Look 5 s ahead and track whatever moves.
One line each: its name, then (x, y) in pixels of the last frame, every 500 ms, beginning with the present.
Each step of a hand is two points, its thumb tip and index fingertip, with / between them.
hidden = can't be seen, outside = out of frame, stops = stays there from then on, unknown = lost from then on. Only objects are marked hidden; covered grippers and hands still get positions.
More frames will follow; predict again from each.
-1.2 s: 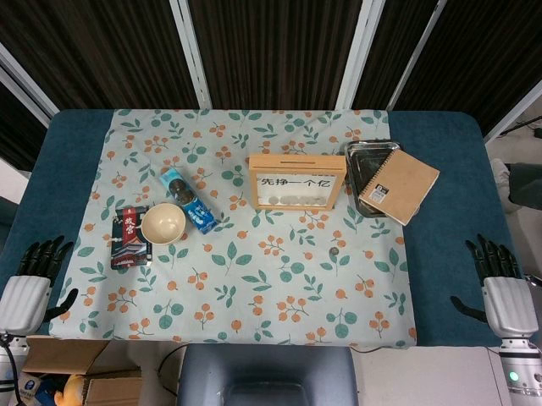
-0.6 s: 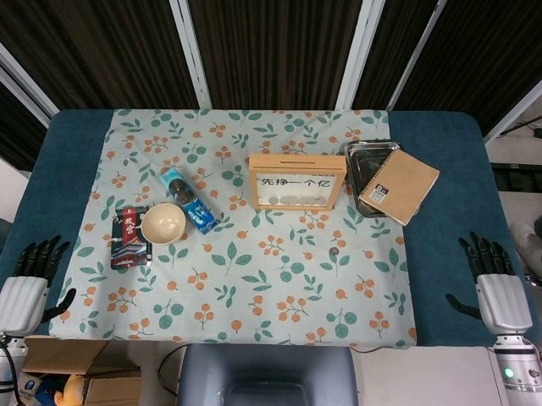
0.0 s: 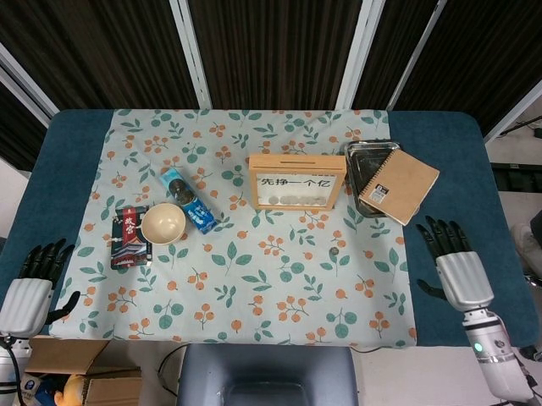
right robot hand: (418, 280)/(417, 225) (368, 266)/(354, 222) (352, 264)/(340, 232) (346, 264)/(339, 245) (343, 264)/(336, 248) (342, 263)/(335, 248) (341, 262)/(334, 250) (340, 260)/(335, 252) (338, 258)/(336, 252) (336, 256)/(335, 250) (332, 255)/(328, 244)

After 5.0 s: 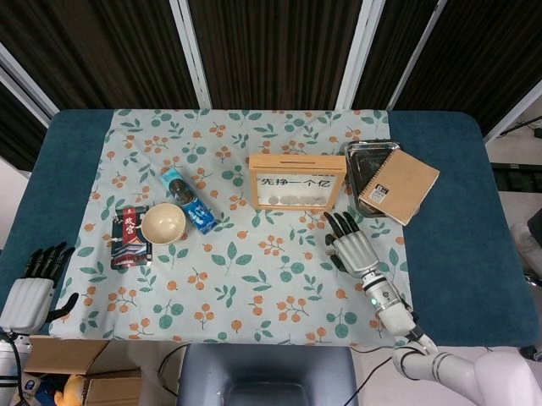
small silver coin: (330, 252) (330, 250) (327, 250) (327, 250) (334, 237) (346, 195) (334, 156) hidden hidden hidden hidden
right robot hand: (332, 255)/(328, 244) (331, 253)/(329, 246) (328, 253)/(326, 248) (327, 251)/(328, 248) (334, 239)/(335, 235) (346, 197)/(347, 193) (319, 156)/(321, 153) (296, 157)/(297, 154) (292, 162)/(294, 159) (294, 163)/(293, 141) (296, 164)/(290, 113)

